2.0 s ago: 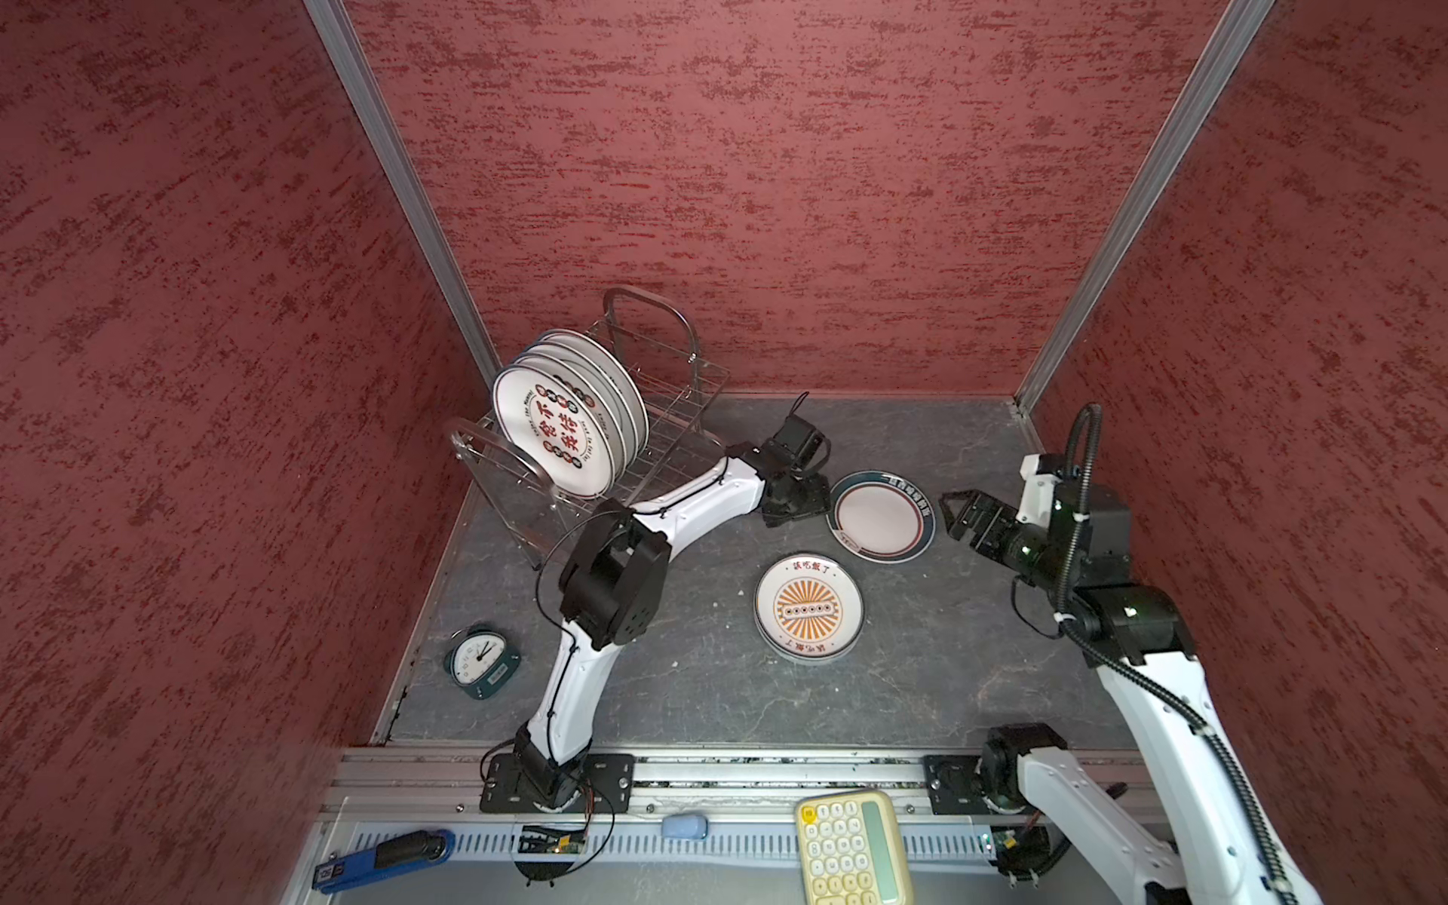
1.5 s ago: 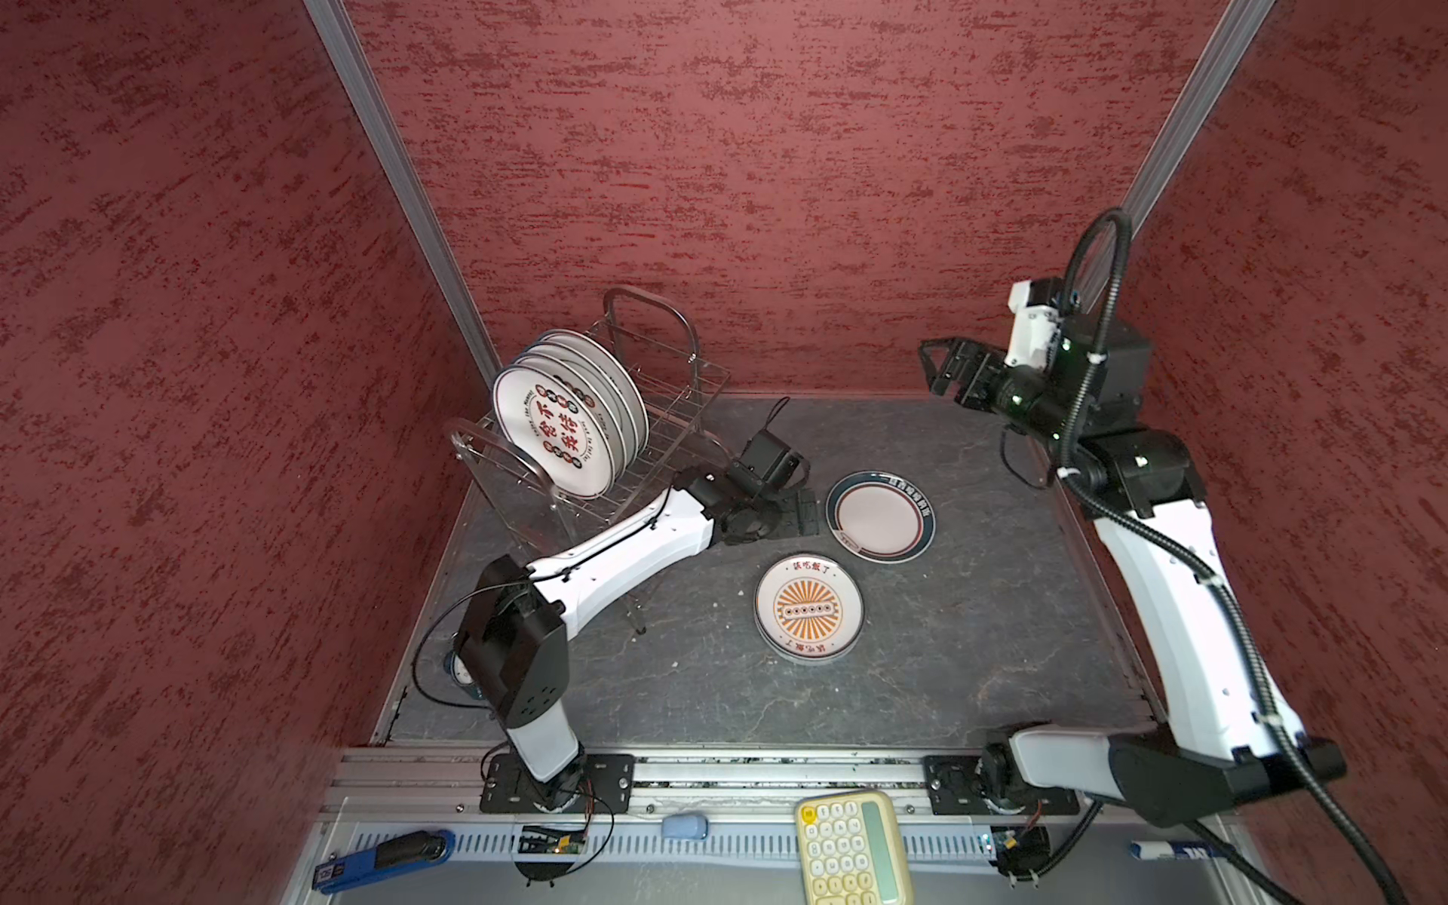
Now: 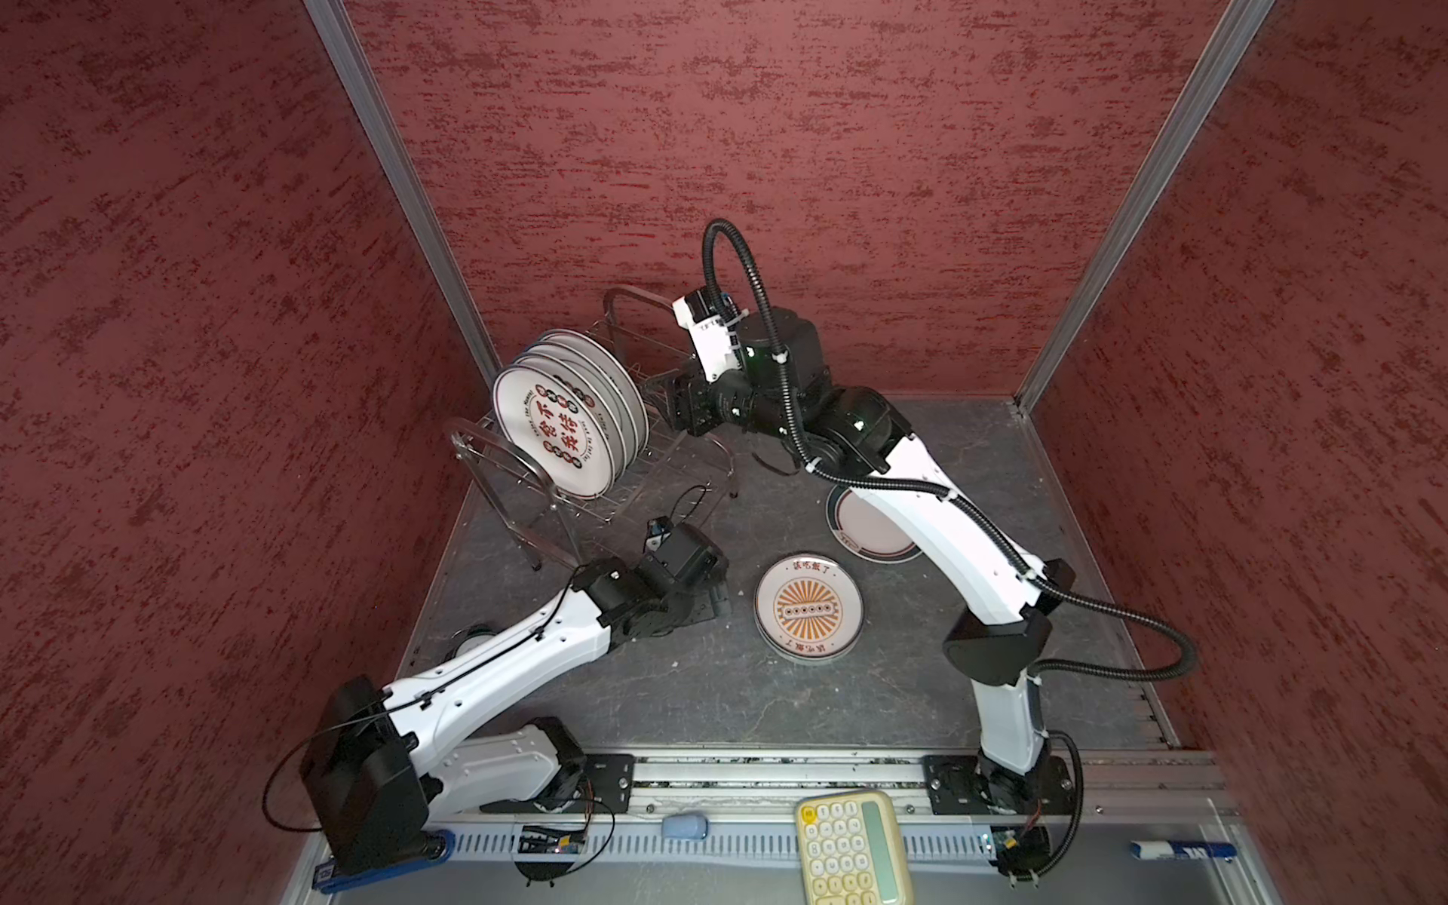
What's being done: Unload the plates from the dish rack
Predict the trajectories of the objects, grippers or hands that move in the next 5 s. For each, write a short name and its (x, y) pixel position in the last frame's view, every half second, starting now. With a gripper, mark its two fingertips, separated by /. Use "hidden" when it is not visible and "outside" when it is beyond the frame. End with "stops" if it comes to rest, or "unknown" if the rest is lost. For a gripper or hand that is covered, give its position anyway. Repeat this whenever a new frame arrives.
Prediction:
white plate with red characters: (593, 396) (593, 396) (593, 396) (593, 395) (591, 391) (590, 385) (598, 369) (627, 325) (752, 371) (892, 431) (896, 469)
robot's left gripper: (665, 608)/(723, 593) (655, 615)/(713, 597) (652, 617)/(709, 598) (645, 621)/(702, 600) (641, 623)/(697, 600) (641, 625)/(696, 600) (643, 623)/(698, 599) (646, 623)/(702, 600) (676, 602)/(730, 584) (729, 568)/(782, 556) (791, 532)/(838, 520)
robot's right gripper: (645, 384)/(683, 367) (635, 395)/(668, 381) (628, 403)/(653, 393) (621, 402)/(638, 395) (626, 399)/(632, 396) (633, 391)/(637, 390) (644, 378)/(648, 376) (678, 337)/(682, 335) (815, 296)/(819, 295) (945, 433)/(949, 434) (919, 508)/(922, 510)

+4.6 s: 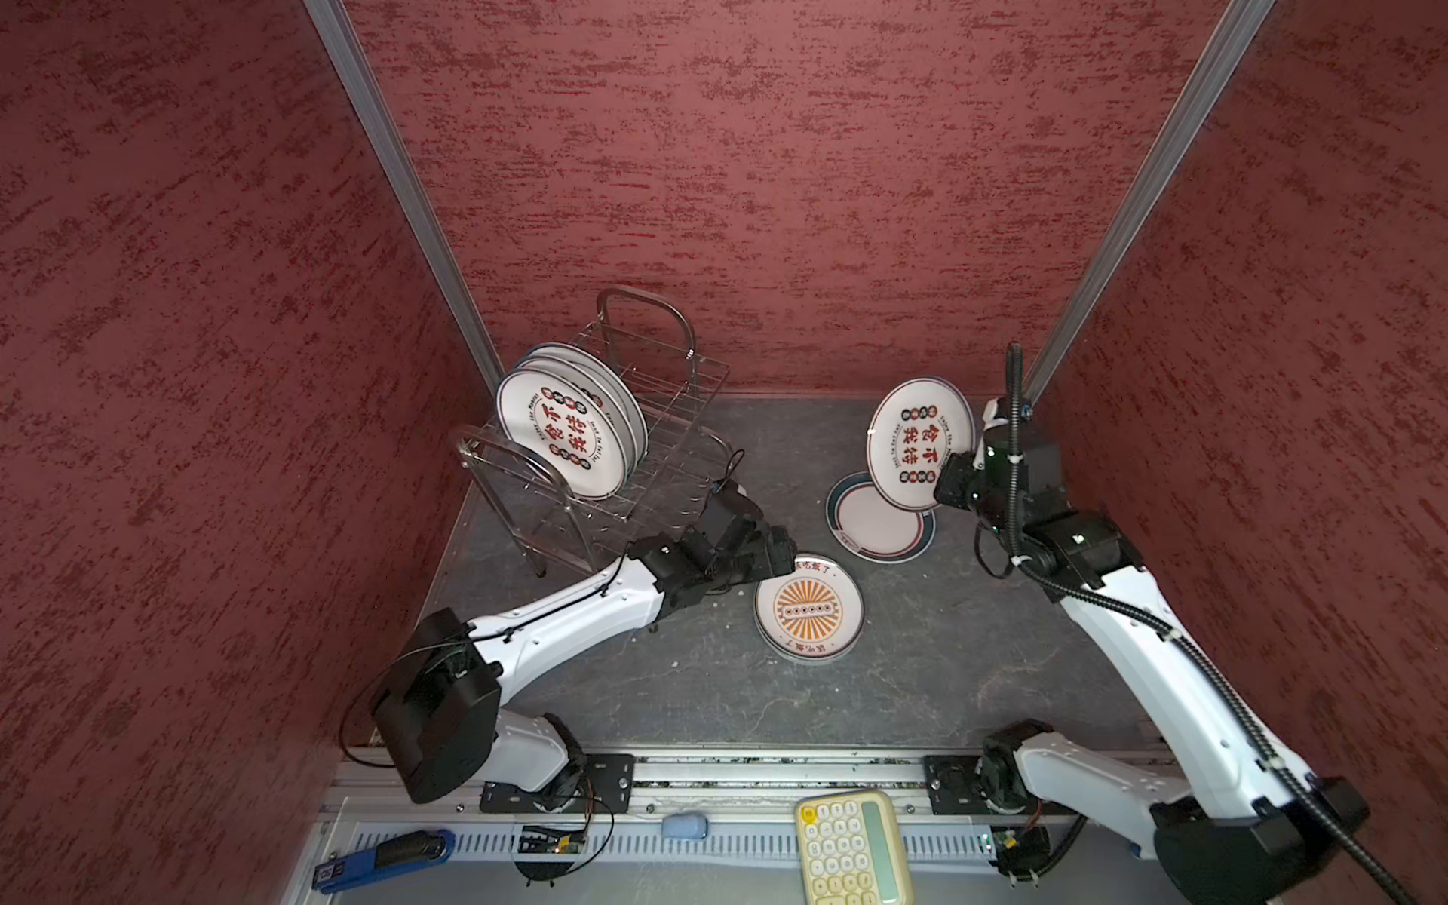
white plate with red characters: (921, 443) (889, 475) (865, 499) (873, 495) (891, 507) (890, 515) (893, 513) (889, 511) (883, 515) stops
robot's left gripper: (743, 561)/(795, 549) (796, 526)/(839, 514) (821, 512)/(839, 507) (830, 504)/(836, 502) (855, 509)/(858, 508) (859, 513)/(862, 512) (861, 513)/(864, 512) (859, 510)/(862, 508) (844, 516)/(858, 511) (831, 524)/(851, 517) (827, 515)/(855, 505)
robot's right gripper: (949, 460)/(952, 461) (913, 515)/(915, 516) (896, 519)/(897, 521) (897, 513)/(901, 520) (919, 511)/(950, 541) (968, 532)/(1020, 562) (977, 530)/(1030, 560) (978, 530)/(1032, 560) (976, 531)/(1028, 561) (967, 536)/(1020, 565) (964, 536)/(1016, 565)

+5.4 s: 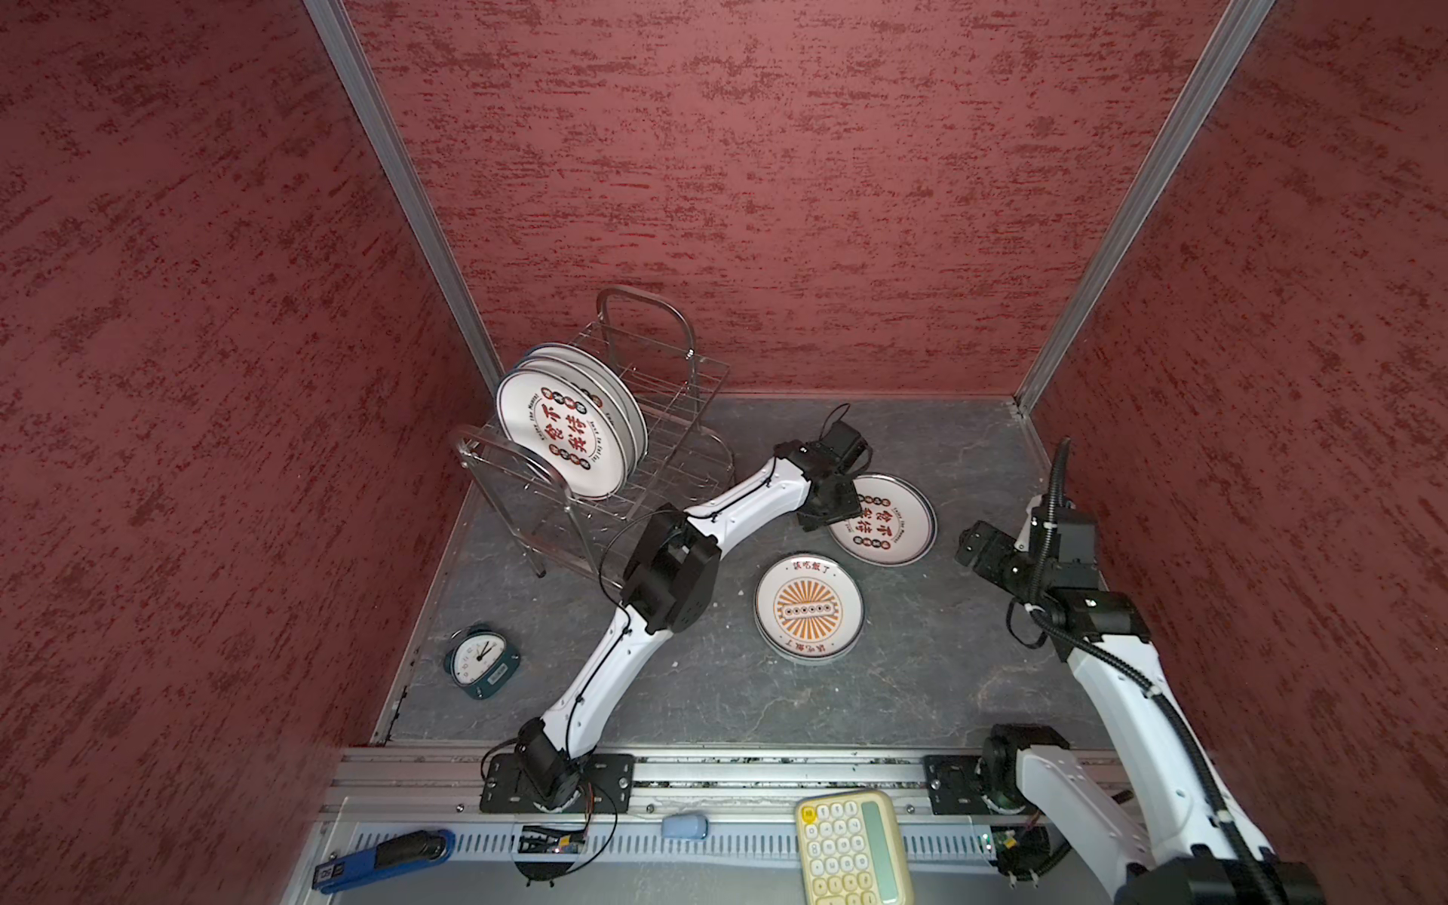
robot's left gripper: (822, 521)/(853, 512) (826, 519)/(858, 509) (830, 522)/(864, 512) (824, 530)/(862, 520) (757, 543)/(806, 533) (677, 612)/(736, 596) (649, 623)/(708, 602) (638, 631)/(697, 608) (636, 630)/(694, 606) (641, 623)/(699, 600) (644, 620)/(701, 598)
robot's right gripper: (961, 536)/(1014, 564) (959, 534)/(1011, 562) (959, 534)/(1011, 562) (955, 532)/(1005, 559) (839, 428)/(888, 427) (684, 426)/(736, 398) (640, 414)/(684, 389) (629, 405)/(659, 389) (624, 403)/(638, 395) stops

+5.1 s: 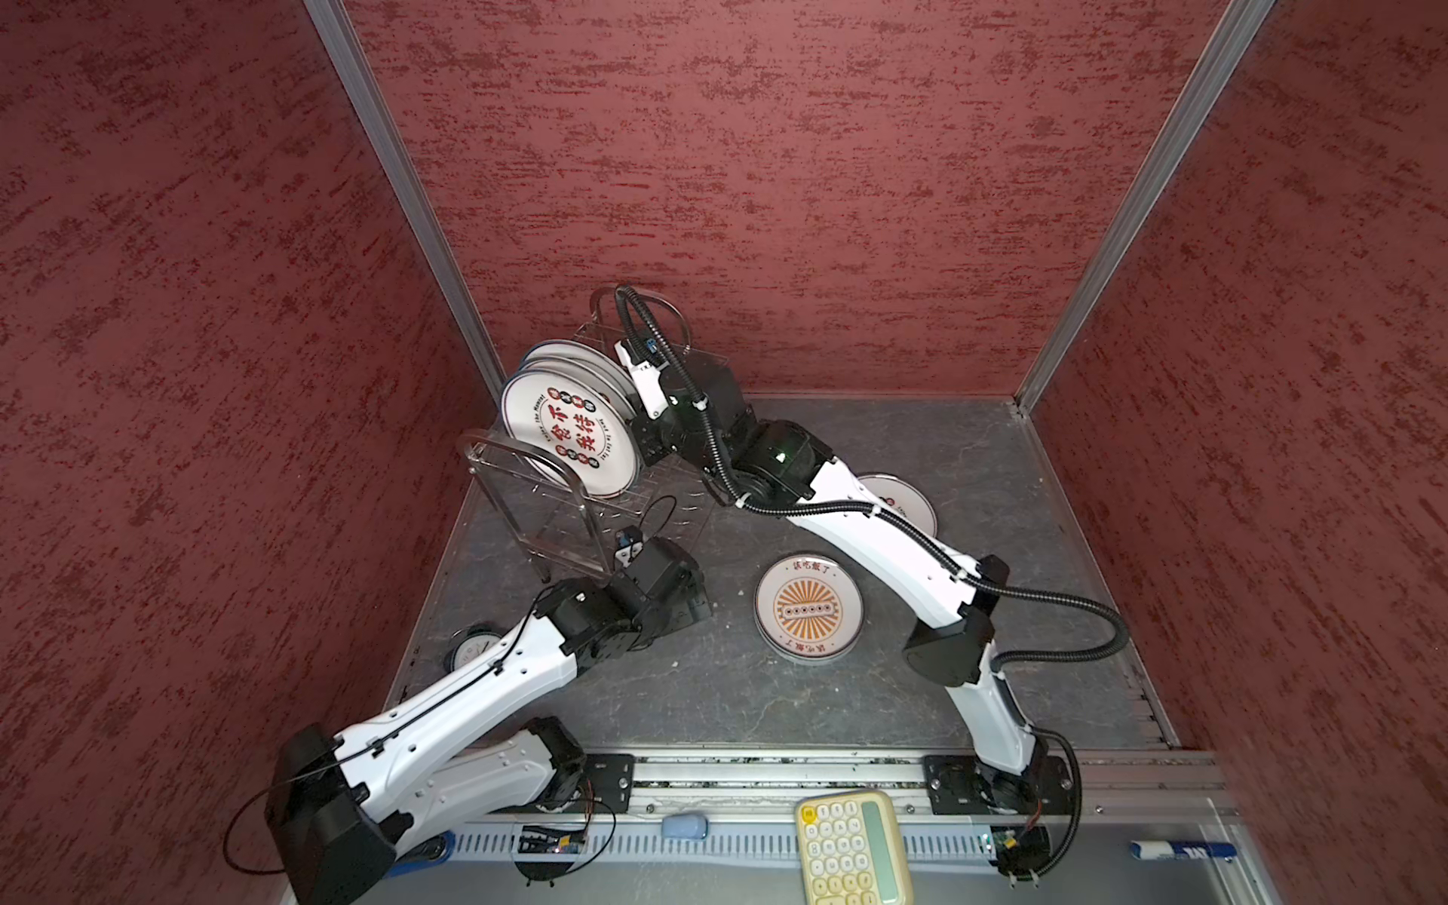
white plate with black emblem: (586, 403) (604, 353) (743, 312) (877, 397) (897, 480) (880, 500) (886, 496) (884, 518) stops
robot's left gripper: (645, 617)/(702, 594) (651, 610)/(709, 588) (671, 604)/(729, 587) (740, 567)/(796, 559) (806, 532)/(848, 524) (834, 517)/(849, 514) (845, 499)/(847, 498) (844, 517)/(847, 516) (848, 512)/(850, 511) (846, 510)/(858, 504) (835, 522)/(859, 514)
robot's right gripper: (636, 395)/(639, 393) (658, 357)/(662, 355) (756, 307)/(760, 306) (958, 420)/(962, 421) (929, 516)/(931, 517) (916, 519)/(917, 521) (915, 514)/(922, 523) (963, 510)/(1009, 544) (981, 525)/(1036, 558) (975, 528)/(1030, 558) (968, 528)/(1021, 557)

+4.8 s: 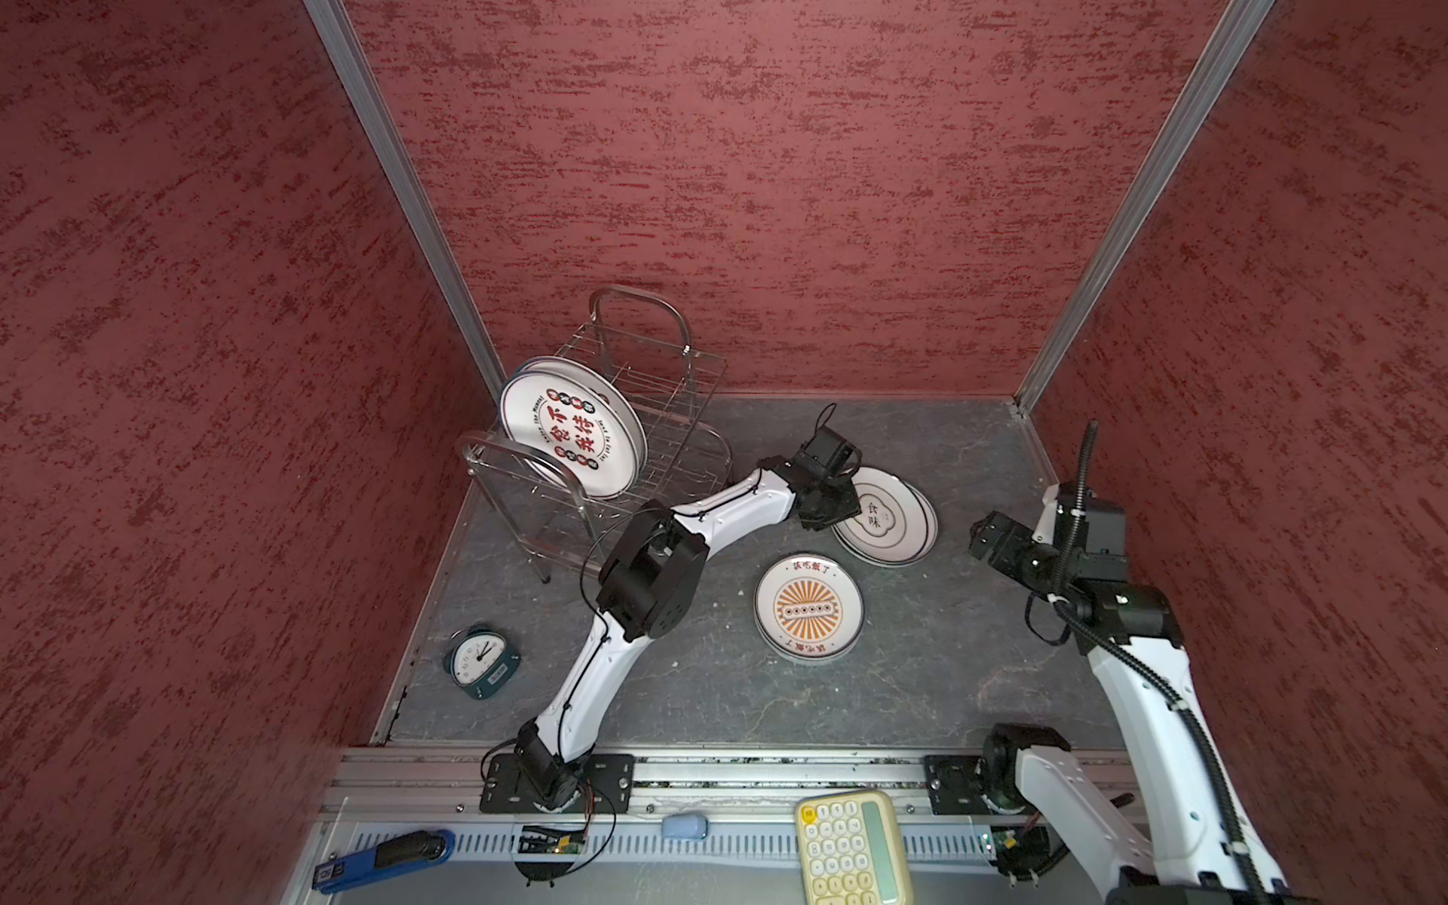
robot's left gripper: (839, 516)/(861, 507) (832, 515)/(859, 508) (810, 528)/(850, 522) (731, 559)/(783, 549) (688, 604)/(743, 588) (675, 613)/(732, 595) stops
robot's right gripper: (973, 528)/(1026, 558) (965, 529)/(1017, 557) (948, 504)/(997, 525) (790, 401)/(841, 387) (658, 424)/(708, 387) (629, 408)/(674, 381) (620, 402)/(651, 384) (622, 417)/(639, 406) (624, 420)/(627, 418) (624, 420)/(627, 418) (636, 405)/(640, 403)

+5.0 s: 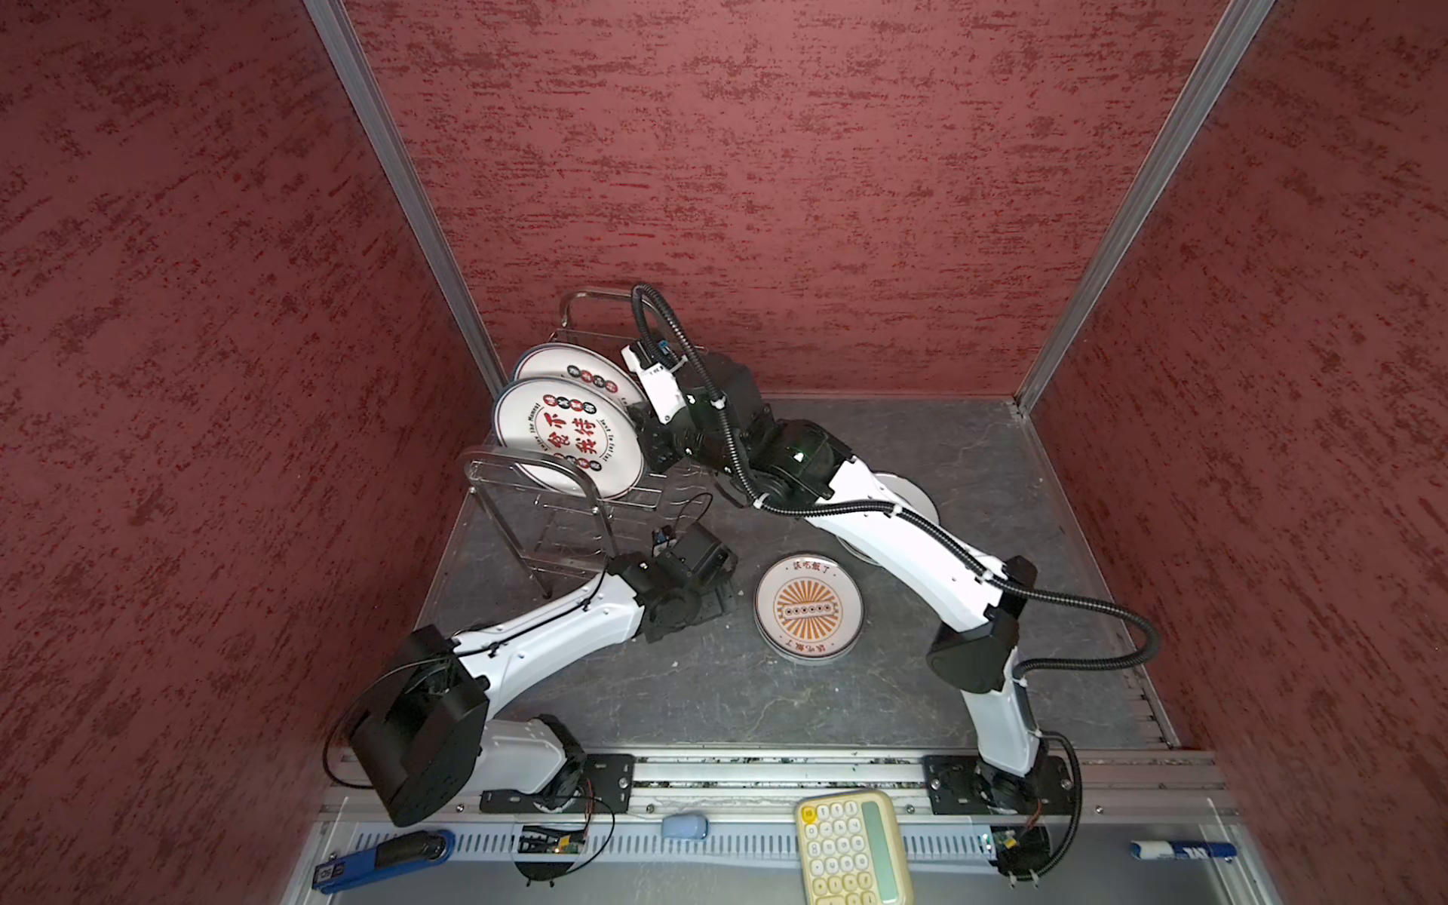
white plate with red characters: (584, 403) (687, 353) (851, 337) (932, 464) (903, 500) (882, 505) (882, 500) (884, 514) (881, 524) (882, 506) (873, 514)
robot's left gripper: (670, 617)/(725, 596) (677, 610)/(732, 591) (707, 595)/(762, 579) (773, 570)/(826, 563) (801, 550)/(848, 541) (816, 538)/(842, 528) (843, 520)/(846, 519) (850, 528)/(852, 527) (845, 538)/(848, 537) (852, 510)/(855, 509) (844, 519)/(850, 516)
robot's right gripper: (636, 405)/(640, 403) (698, 351)/(702, 349) (886, 359)/(890, 359) (964, 486)/(967, 487) (934, 523)/(936, 525) (913, 529)/(914, 531) (906, 528)/(907, 530) (901, 527)/(912, 546) (960, 523)/(1004, 558) (974, 539)/(1025, 572) (974, 538)/(1026, 570)

